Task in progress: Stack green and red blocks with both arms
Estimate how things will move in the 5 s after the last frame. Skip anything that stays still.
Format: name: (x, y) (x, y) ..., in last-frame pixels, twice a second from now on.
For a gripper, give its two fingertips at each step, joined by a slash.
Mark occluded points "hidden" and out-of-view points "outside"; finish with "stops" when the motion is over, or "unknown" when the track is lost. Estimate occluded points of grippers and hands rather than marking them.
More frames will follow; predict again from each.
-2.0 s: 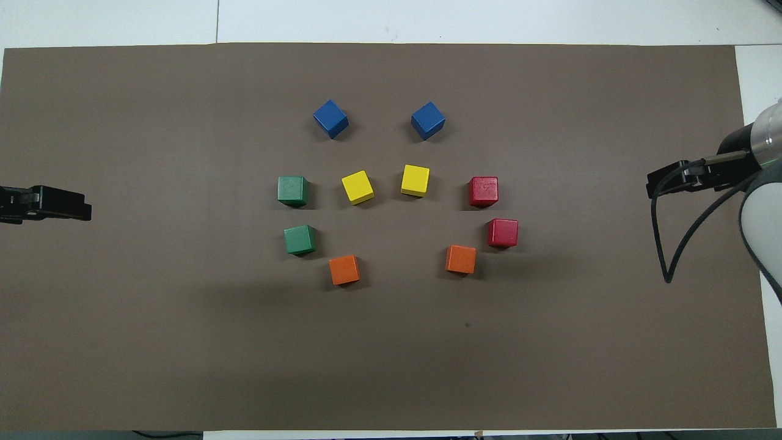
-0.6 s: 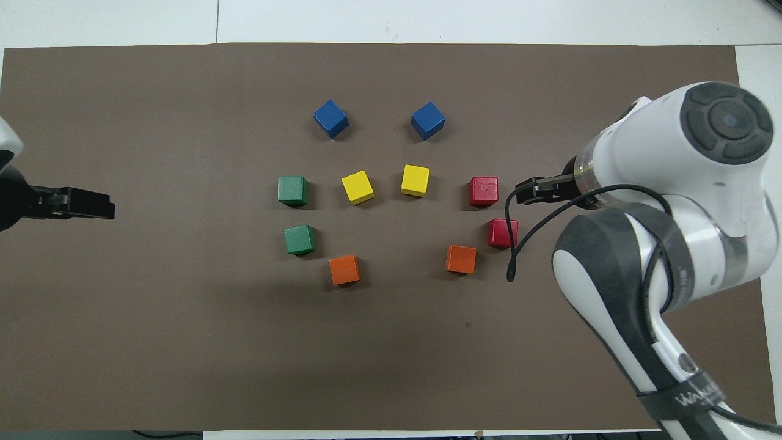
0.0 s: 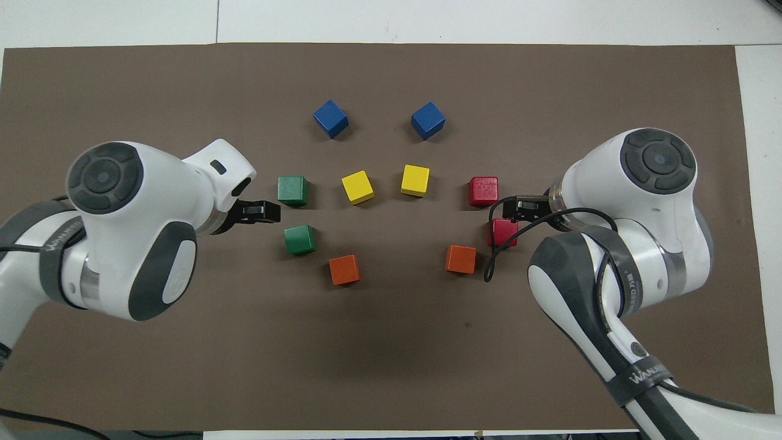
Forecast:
green block: (299, 240) (299, 240) (299, 240) (299, 240) (299, 240) (299, 240) (291, 237) (264, 227) (128, 236) (99, 240) (112, 242)
red block: (502, 232) (502, 232) (502, 232) (502, 232) (502, 232) (507, 228) (536, 215) (602, 194) (611, 191) stops
robot's left gripper: (266, 214)/(217, 215) (288, 216)/(242, 223) (302, 223)/(257, 230) (314, 229)/(271, 237) (323, 234)/(281, 242) (317, 238)/(288, 244) (313, 236)/(289, 241) (239, 223)/(211, 229) (106, 239)/(76, 242) (118, 244)/(92, 246) (127, 243)/(103, 245)
robot's right gripper: (565, 220)/(516, 215) (549, 219)/(502, 213) (537, 219)/(492, 213) (531, 221)/(488, 215) (523, 225)/(480, 221) (510, 228)/(485, 226) (565, 194)/(540, 194) (628, 182)/(603, 185) (621, 185)/(598, 188) stops

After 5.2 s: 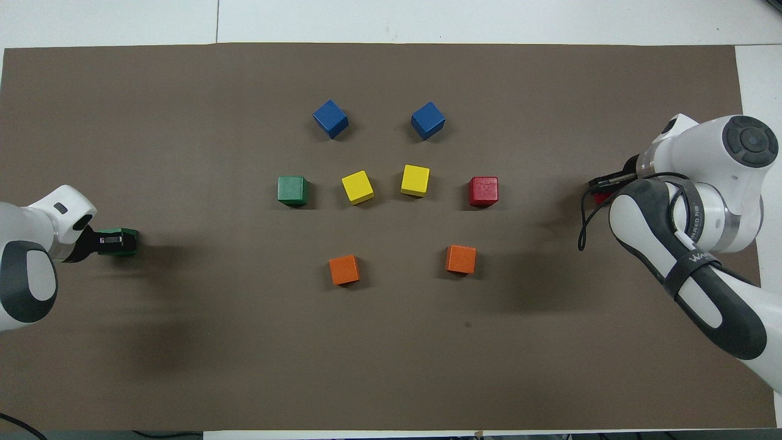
green block: (292, 191) (292, 191) (292, 191) (292, 191) (292, 191) (292, 191) (292, 191) (292, 191) (291, 192) (277, 190) (212, 191)
red block: (484, 191) (484, 191) (484, 191) (484, 191) (484, 191) (484, 191) (484, 191) (484, 191) (483, 192) (507, 186) (575, 173)
robot's left gripper: (129, 243)/(105, 246) (130, 245)/(94, 246) (101, 208)/(53, 206) (195, 176)/(143, 171) (255, 175)/(207, 167) (290, 177)/(247, 169) (301, 179)/(260, 172) (304, 186)/(264, 178) (306, 187)/(269, 180) (299, 189)/(276, 184) (233, 177)/(205, 175)
robot's right gripper: (619, 182)/(596, 186) (618, 183)/(594, 187) (630, 179)/(589, 187) (662, 164)/(615, 174) (581, 158)/(532, 168) (528, 171)/(481, 170) (513, 172)/(469, 169) (507, 178)/(464, 175) (506, 188)/(464, 186) (506, 188)/(481, 187) (610, 164)/(581, 169)

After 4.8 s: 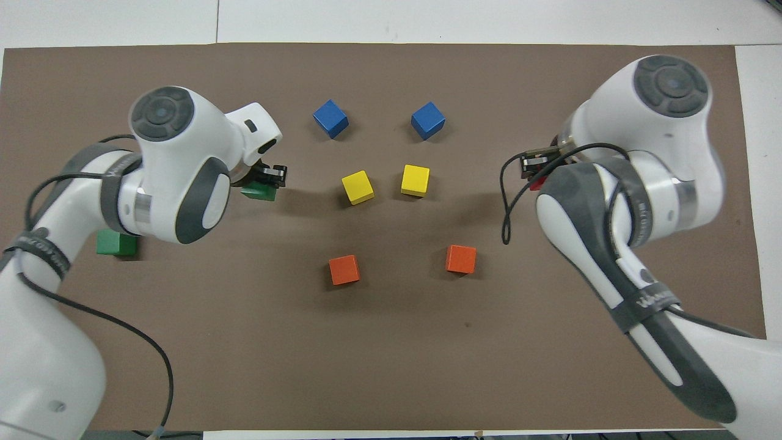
green block: (260, 186) (133, 202) (97, 234) (78, 241) (90, 236) (95, 234) stops
red block: (542, 175) (627, 170) (624, 175) (625, 177) (622, 181) stops
robot's left gripper: (278, 182)/(253, 179) (149, 195)/(119, 193) (113, 232)/(86, 230) (90, 234)/(63, 234) (106, 229)/(79, 229) (108, 228)/(82, 228) (109, 228)/(82, 228) (125, 233)/(80, 233) (100, 216)/(53, 215) (58, 198)/(2, 198) (80, 206)/(22, 203)
robot's right gripper: (555, 172)/(527, 174) (644, 165)/(616, 171) (638, 171)/(612, 178) (641, 173)/(615, 179) (637, 178)/(612, 184) stops

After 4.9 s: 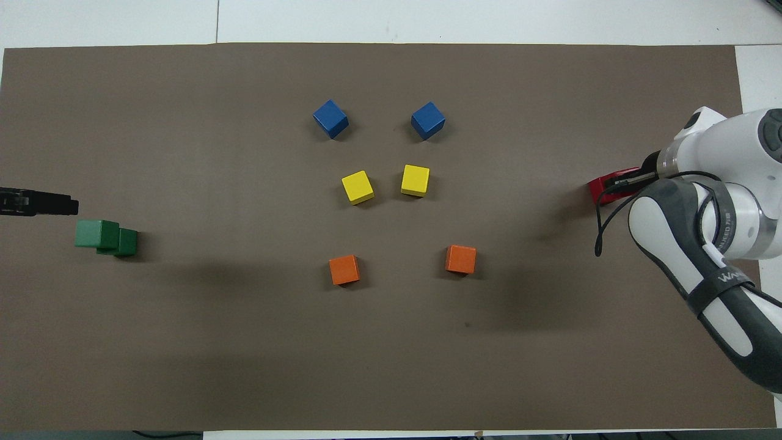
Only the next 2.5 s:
robot's left gripper: (69, 206)/(11, 205) (87, 217)/(29, 216) (89, 203)/(26, 208) (78, 201)/(14, 206) (72, 198)/(6, 203) (70, 198)/(4, 203)
robot's right gripper: (636, 180)/(611, 185) (636, 180)/(611, 185) (648, 177)/(604, 187) (653, 174)/(608, 183) (696, 168)/(642, 179) (729, 188)/(667, 200)

